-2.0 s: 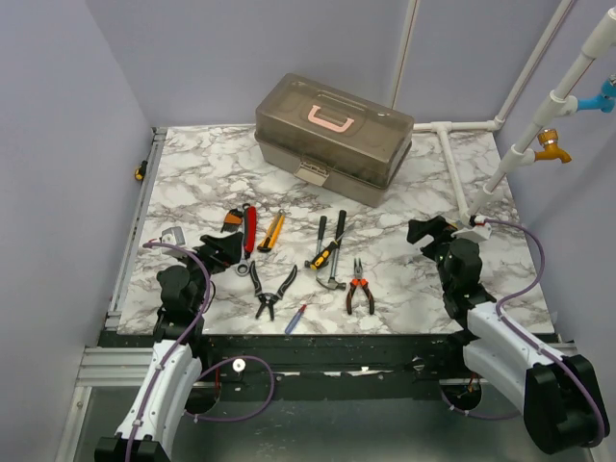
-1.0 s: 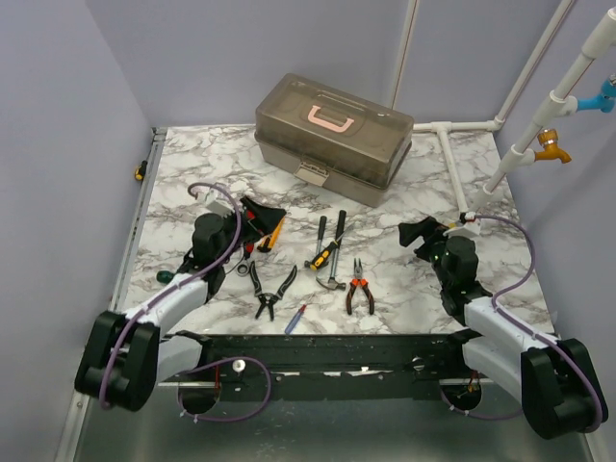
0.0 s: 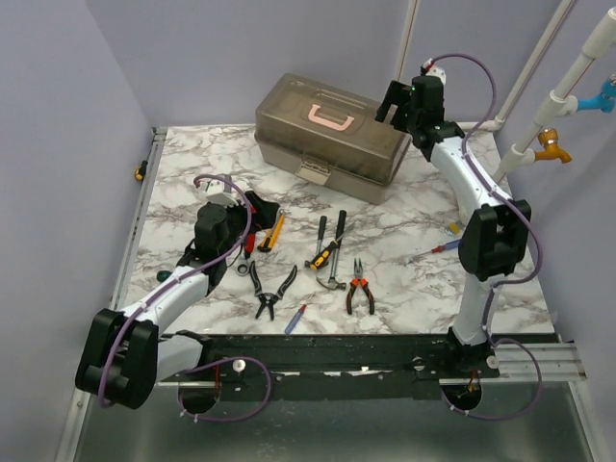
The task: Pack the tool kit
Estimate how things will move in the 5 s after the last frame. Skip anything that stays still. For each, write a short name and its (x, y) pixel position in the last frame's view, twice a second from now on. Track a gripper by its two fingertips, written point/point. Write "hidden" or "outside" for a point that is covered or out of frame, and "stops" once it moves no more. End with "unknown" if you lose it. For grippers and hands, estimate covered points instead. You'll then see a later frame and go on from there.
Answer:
translucent brown toolbox with pink handle: (332, 139) (298, 154) (293, 158) (293, 158) (296, 150) (280, 152) (291, 167) (294, 169) (294, 169) (304, 163) (306, 161)
yellow box cutter: (271, 232) (271, 232) (268, 235) (268, 236) (268, 236) (262, 238) (255, 242) (254, 243) (254, 243) (265, 243) (274, 240)
silver ring wrench: (244, 240) (244, 240) (243, 240) (243, 240) (243, 240) (243, 240) (243, 240) (243, 240) (243, 240) (248, 239) (261, 239)
yellow and black screwdriver: (329, 248) (310, 260) (308, 267) (308, 268) (308, 268) (308, 268) (311, 282) (311, 284) (310, 285) (352, 277) (378, 268)
claw hammer with black grip: (336, 251) (323, 267) (319, 271) (319, 271) (319, 271) (319, 271) (322, 285) (322, 287) (322, 287) (350, 278) (376, 271)
small hammer with black grip: (319, 244) (302, 250) (294, 257) (294, 258) (294, 258) (293, 258) (293, 273) (293, 275) (294, 275) (336, 264) (354, 256)
orange and black needle-nose pliers: (359, 287) (361, 287) (361, 287) (361, 287) (361, 287) (361, 287) (363, 287) (363, 287) (363, 287) (371, 286) (392, 280)
robot's left gripper: (251, 208)/(277, 204) (252, 204)/(278, 200) (251, 207)/(277, 202) (267, 205)/(291, 202) (265, 181)/(290, 176) (220, 177)/(245, 163) (212, 207)/(239, 192) (208, 223)/(234, 206) (224, 240)/(248, 223) (248, 256)/(265, 240) (267, 266)/(276, 257)
robot's right gripper: (378, 113)/(407, 122) (334, 162)/(363, 170) (332, 148)/(365, 151) (314, 151)/(343, 148) (321, 142)/(348, 141) (289, 159)/(319, 155) (302, 195)/(334, 192) (319, 261)/(352, 255) (296, 294)/(328, 287) (343, 277)/(364, 279) (386, 255)/(400, 261)

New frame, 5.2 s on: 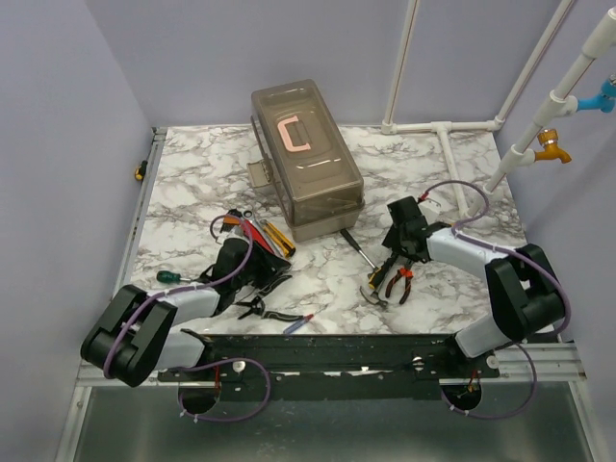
red utility knife: (256, 239) (259, 241) (259, 241) (259, 241) (259, 241) (259, 241) (260, 241) (260, 241) (261, 243) (266, 255) (329, 269)
yellow box cutter: (278, 239) (278, 239) (278, 239) (278, 239) (278, 239) (279, 237) (280, 231) (281, 225) stops
black wire stripper pliers: (267, 300) (261, 309) (261, 310) (261, 310) (261, 310) (280, 304) (328, 281) (367, 255) (377, 247) stops
small blue and red screwdriver: (303, 320) (314, 338) stops
yellow and black screwdriver: (388, 264) (388, 264) hidden hidden hidden hidden hidden (417, 265) (431, 263) stops
claw hammer with black grip: (387, 269) (387, 269) (387, 269) (387, 269) (387, 269) (387, 269) (395, 269) (423, 270) (439, 270) stops
small hammer with black grip: (362, 253) (362, 253) (362, 253) (362, 253) (362, 253) (362, 253) (362, 253) (422, 240) stops
orange and black needle-nose pliers: (401, 278) (401, 278) (401, 278) (401, 278) (401, 278) (401, 278) (406, 278) (426, 280) (439, 281) stops
small blue and red screwdriver: hidden hidden (441, 248) (441, 248) (441, 248) (441, 248) (442, 248) (465, 245) hidden hidden hidden
robot's left gripper: (281, 271)/(288, 263) (303, 279)/(311, 272) (240, 260)/(264, 246) (199, 257)/(221, 238) (198, 259)/(221, 241) (206, 260)/(227, 243) (220, 257)/(238, 238) (235, 240)/(251, 219) (253, 236)/(266, 219) (264, 256)/(267, 251) (320, 285)/(326, 281)
robot's right gripper: (390, 243)/(405, 251) (371, 234)/(401, 245) (318, 286)/(349, 280) (263, 306)/(287, 284) (264, 302)/(276, 273) (295, 298)/(298, 293) (344, 285)/(348, 282) (377, 255)/(398, 258) (381, 211)/(412, 219) (387, 212)/(418, 221) (387, 220)/(418, 229)

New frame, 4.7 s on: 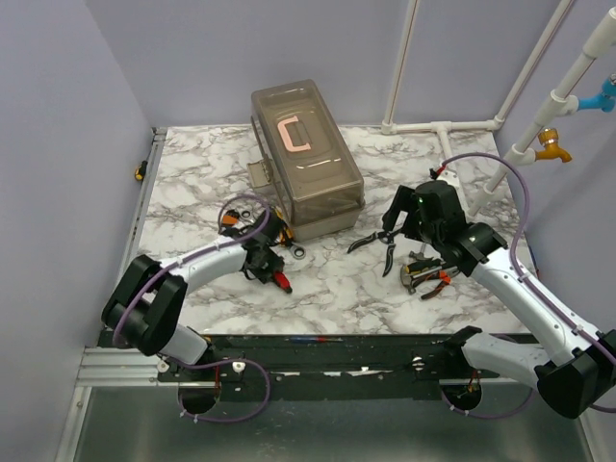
translucent brown toolbox with pink handle: (307, 160) (307, 160) (307, 160) (307, 160) (307, 160) (307, 160) (309, 170) (310, 186) (311, 193) stops
red utility knife: (273, 272) (358, 267) (367, 268) stops
yellow box cutter: (281, 225) (281, 225) (281, 225) (281, 225) (281, 225) (281, 225) (270, 228) (266, 232) stops
silver ring wrench: (272, 234) (272, 234) (272, 234) (272, 234) (272, 234) (272, 234) (267, 239) (262, 243) stops
robot's left gripper: (274, 276)/(279, 271) (349, 269)/(364, 262) (292, 244)/(326, 236) (234, 218)/(259, 205) (257, 200)/(275, 187) (271, 170)/(289, 159) (272, 182)/(291, 170) (270, 211)/(291, 203) (252, 191)/(271, 178) (244, 200)/(261, 185) (236, 210)/(252, 194)
robot's right gripper: (386, 216)/(418, 225) (389, 220)/(421, 231) (371, 198)/(404, 204) (285, 127)/(317, 126) (296, 147)/(328, 145) (330, 145)/(360, 145) (328, 175)/(347, 177) (324, 200)/(350, 201) (278, 159)/(308, 163) (268, 166)/(298, 171) (259, 164)/(286, 169)

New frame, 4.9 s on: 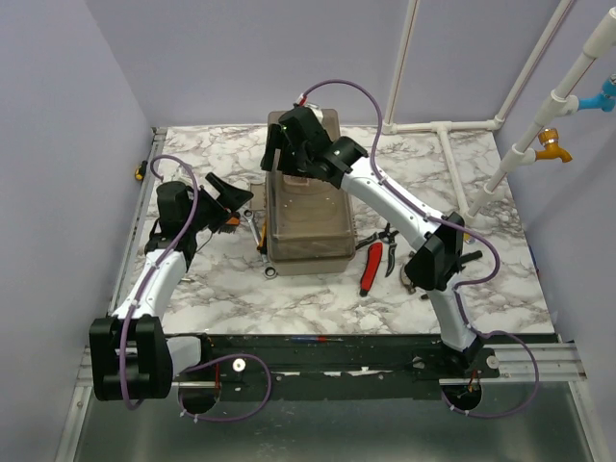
translucent brown toolbox with pink handle: (309, 192) (305, 191) (301, 191) (299, 191) (299, 191) (299, 191) (299, 191) (298, 191) (294, 189) (289, 191) (285, 196)
silver ring wrench: (260, 244) (258, 244) (256, 245) (255, 245) (255, 245) (255, 245) (255, 245) (255, 245) (254, 245) (249, 246) (244, 247)
robot's left gripper: (235, 209)/(251, 193) (239, 206)/(255, 190) (237, 178)/(254, 164) (260, 163)/(265, 159) (281, 161)/(283, 160) (238, 162)/(253, 152) (242, 180)/(253, 172) (245, 182)/(254, 174) (241, 179)/(250, 171) (237, 179)/(247, 171) (249, 153)/(260, 147)
robot's right gripper: (261, 166)/(290, 170) (258, 159)/(278, 167) (267, 156)/(279, 168) (272, 156)/(281, 168) (279, 143)/(289, 155) (258, 137)/(284, 147) (253, 163)/(284, 167) (247, 170)/(277, 172) (259, 152)/(271, 165) (268, 154)/(271, 168) (274, 157)/(274, 170)

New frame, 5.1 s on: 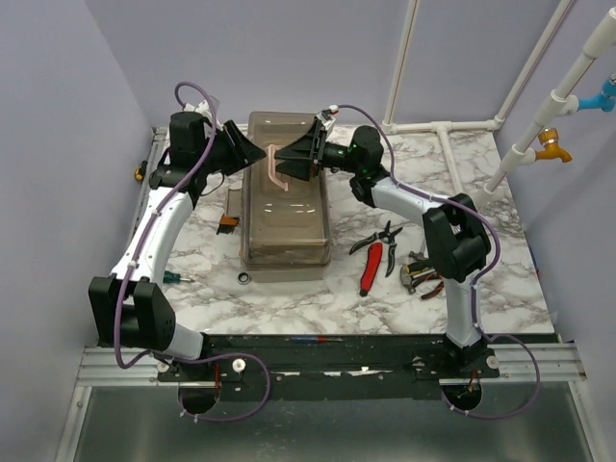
translucent brown toolbox with pink handle: (285, 196) (286, 196) (289, 196) (291, 198) (294, 199) (299, 199) (310, 199) (319, 202) (325, 205) stops
robot's left gripper: (254, 157)/(264, 152) (276, 160)/(278, 159) (282, 160)/(284, 159) (292, 162)/(294, 161) (297, 162)/(299, 161) (312, 162)/(314, 161) (353, 169)/(358, 169) (401, 189)/(422, 192) (281, 173)/(306, 170) (263, 190)/(285, 181) (277, 192)/(290, 185)
robot's right gripper: (274, 158)/(274, 170) (274, 157)/(274, 171) (270, 153)/(284, 165) (307, 131)/(330, 143) (328, 173)/(355, 185) (335, 183)/(350, 194) (357, 191)/(366, 201) (369, 200)/(375, 209) stops

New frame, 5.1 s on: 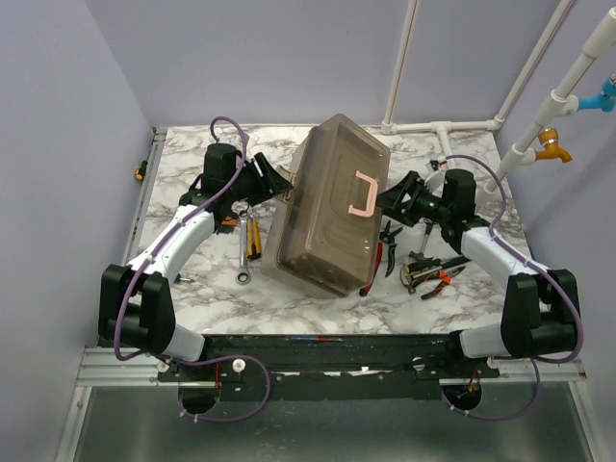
robot's left gripper: (278, 191)/(290, 185) (280, 190)/(292, 184) (280, 191)/(291, 185) (280, 191)/(291, 185) (280, 191)/(291, 186) (279, 187)/(285, 184) (257, 210)/(268, 200) (256, 216)/(267, 204) (239, 207)/(256, 194) (279, 170)/(301, 163) (276, 174)/(298, 163)
robot's right gripper: (371, 201)/(382, 211) (378, 195)/(392, 206) (374, 189)/(383, 200) (374, 190)/(376, 203) (370, 186)/(373, 199) (376, 175)/(388, 188) (362, 182)/(380, 196) (333, 171)/(349, 185) (338, 163)/(358, 175) (339, 148)/(368, 155) (316, 169)/(349, 165)

